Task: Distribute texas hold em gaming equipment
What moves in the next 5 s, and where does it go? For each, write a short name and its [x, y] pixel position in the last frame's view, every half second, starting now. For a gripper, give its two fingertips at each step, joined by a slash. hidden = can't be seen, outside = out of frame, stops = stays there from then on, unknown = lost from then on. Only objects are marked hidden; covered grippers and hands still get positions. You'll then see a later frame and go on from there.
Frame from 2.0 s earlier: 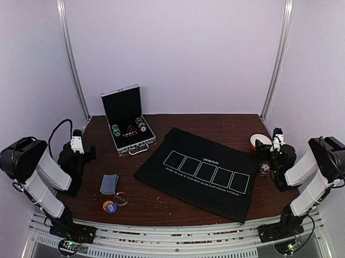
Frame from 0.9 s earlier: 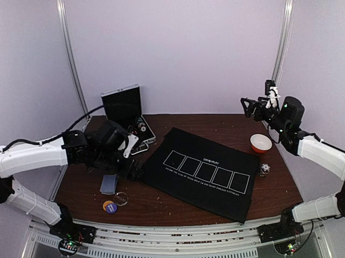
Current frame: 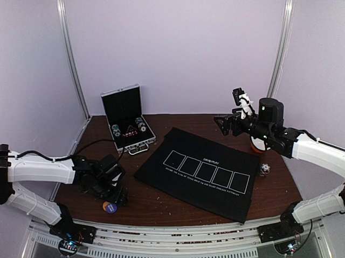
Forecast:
clear round dealer button: [121, 199] hidden hidden hidden hidden hidden hidden hidden hidden [211, 146] [223, 149]
left gripper: [119, 207]/[127, 198] [121, 207]/[126, 202] [137, 211]/[145, 205] [145, 212]/[153, 205] [147, 212]/[154, 206] [148, 199]/[153, 194] [157, 174]/[161, 170] [160, 171]/[163, 167] [158, 173]/[162, 167] [150, 185]/[160, 171] [145, 191]/[155, 177]
right gripper: [213, 118]/[224, 135] [213, 120]/[224, 137] [209, 124]/[221, 141] [208, 127]/[220, 144] [208, 128]/[220, 144] [199, 125]/[211, 138] [169, 152]/[177, 160] [161, 161]/[166, 167] [170, 159]/[173, 163] [211, 143]/[214, 146] [224, 145]/[227, 148]

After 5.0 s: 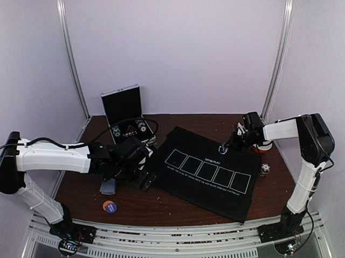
orange big blind button: [108, 206] [108, 206] [108, 206] hidden hidden hidden hidden [116, 207] stops
left gripper: [146, 191]/[155, 177] [142, 194]/[152, 179] [116, 211]/[125, 199] [113, 214]/[120, 204] [113, 213]/[120, 204] [114, 213]/[120, 206] [116, 214]/[122, 207] [124, 209]/[128, 205] [142, 184]/[146, 180] [158, 167]/[161, 164] [159, 166]/[162, 161]
right gripper: [224, 145]/[226, 148] [227, 145]/[233, 149] [220, 131]/[224, 136] [221, 133]/[225, 138] [221, 132]/[225, 138] [222, 132]/[226, 138] [222, 132]/[226, 138] [220, 132]/[224, 137] [193, 141]/[198, 147] [163, 157]/[167, 163] [160, 159]/[163, 163]

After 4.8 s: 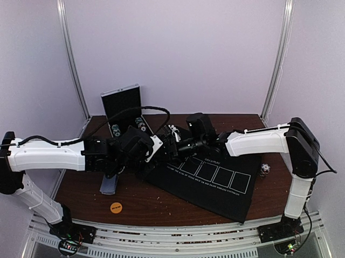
purple small blind button: hidden hidden [232, 191] [234, 195] [238, 202] [240, 206] stops
orange big blind button: [116, 207] [116, 207] [116, 207] [116, 207] [116, 207] [116, 207] hidden hidden hidden [126, 205] [127, 205]
left gripper: [160, 165]/[162, 162] [159, 167]/[163, 161] [152, 181]/[160, 170] [147, 191]/[157, 177] [144, 198]/[154, 182] [137, 204]/[146, 189] [124, 211]/[132, 199] [117, 214]/[123, 205] [124, 210]/[129, 203] [133, 201]/[139, 195] [136, 201]/[143, 193]
right gripper: [161, 159]/[163, 163] [160, 159]/[162, 162] [210, 178]/[214, 181] [235, 184]/[240, 187] [240, 182]/[247, 185] [240, 179]/[249, 182] [233, 175]/[242, 179] [228, 173]/[237, 176] [227, 171]/[236, 174] [227, 168]/[236, 171] [228, 167]/[237, 169]

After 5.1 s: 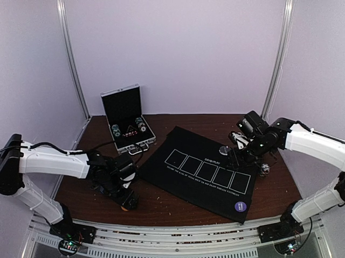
right gripper: [227, 167]/[236, 170] [227, 167]/[236, 170] [227, 167]/[236, 170] [226, 167]/[236, 170] [226, 167]/[236, 170] [225, 168]/[234, 171] [220, 171]/[230, 174] [218, 170]/[229, 174] [218, 170]/[228, 173] [217, 168]/[226, 171] [209, 170]/[219, 173]

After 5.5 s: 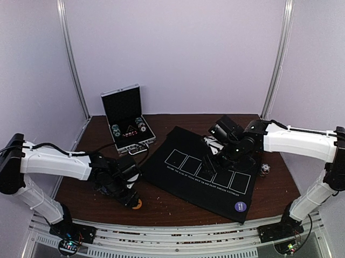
orange big blind button: [136, 204] hidden hidden hidden hidden hidden hidden hidden [142, 204] [142, 204] [148, 205]
left gripper: [132, 207]/[139, 199] [120, 188]/[126, 180] [110, 177]/[116, 167] [108, 174]/[114, 164] [109, 173]/[115, 163] [110, 173]/[116, 163] [111, 173]/[116, 164] [111, 173]/[117, 164] [111, 174]/[117, 165] [122, 200]/[129, 193] [135, 207]/[142, 200]
right gripper: [203, 171]/[212, 176] [164, 189]/[174, 195] [135, 206]/[147, 213] [128, 209]/[142, 216] [130, 208]/[144, 213] [125, 205]/[140, 211] [127, 204]/[140, 210] [136, 206]/[148, 211] [152, 210]/[166, 217] [166, 191]/[177, 196] [171, 188]/[181, 194]

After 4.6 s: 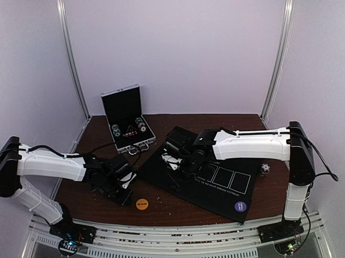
orange big blind button: [142, 204] [149, 205] [167, 208] [167, 209] [167, 209] [167, 209] [167, 209] hidden hidden hidden hidden
left gripper: [125, 206]/[132, 199] [138, 207]/[145, 200] [153, 213]/[161, 206] [124, 186]/[130, 179] [118, 186]/[124, 179] stops
right gripper: [169, 186]/[179, 191] [171, 189]/[181, 195] [179, 186]/[189, 191] [161, 201]/[173, 207] [153, 211]/[169, 218] [153, 211]/[169, 218] [152, 212]/[168, 218] [153, 212]/[167, 218] [153, 209]/[164, 213] [148, 196]/[157, 201] [144, 177]/[152, 181]

